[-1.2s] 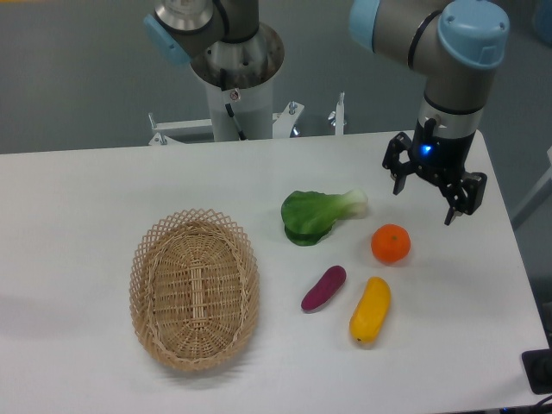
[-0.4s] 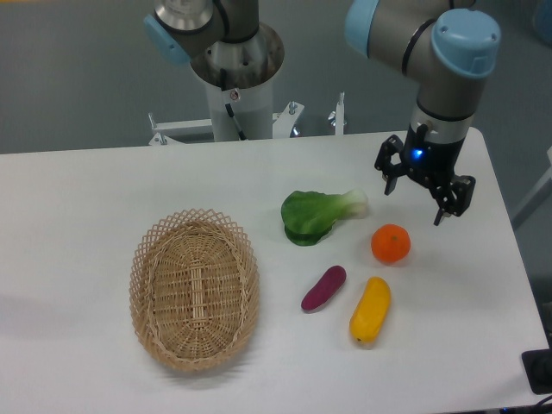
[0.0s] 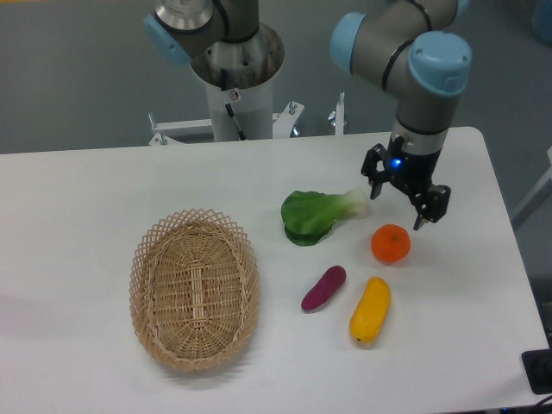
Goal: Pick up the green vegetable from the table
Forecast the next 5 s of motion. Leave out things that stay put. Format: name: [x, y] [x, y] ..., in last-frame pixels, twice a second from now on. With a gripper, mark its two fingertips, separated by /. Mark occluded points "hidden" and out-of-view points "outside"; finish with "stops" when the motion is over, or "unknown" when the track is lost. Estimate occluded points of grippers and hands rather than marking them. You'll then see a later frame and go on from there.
green bok choy: [317, 215] [317, 215] [317, 215] [317, 215] [317, 215] [317, 216] [322, 220] [334, 235] [346, 249] [358, 264] [363, 296]
gripper: [418, 226]/[378, 198] [384, 214]/[358, 181] [370, 208]/[349, 173] [368, 214]/[348, 181] [366, 216]/[345, 184] [361, 211]/[350, 194] [366, 210]/[358, 198] [381, 209]/[372, 198] [393, 216]/[380, 205] [406, 240]/[389, 231] [406, 268]/[388, 260]

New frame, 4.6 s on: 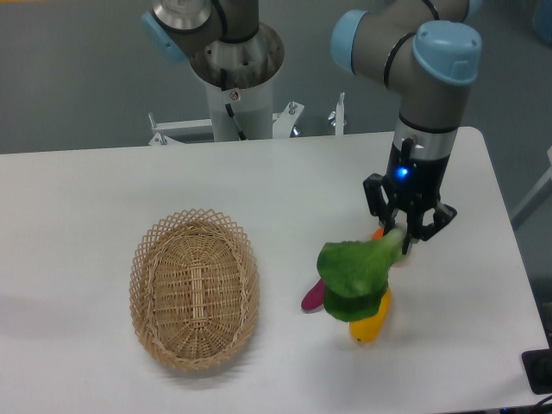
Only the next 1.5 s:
green bok choy: [359, 275] [365, 302] stops
gripper: [404, 249]/[387, 241] [408, 272]/[389, 264] stops

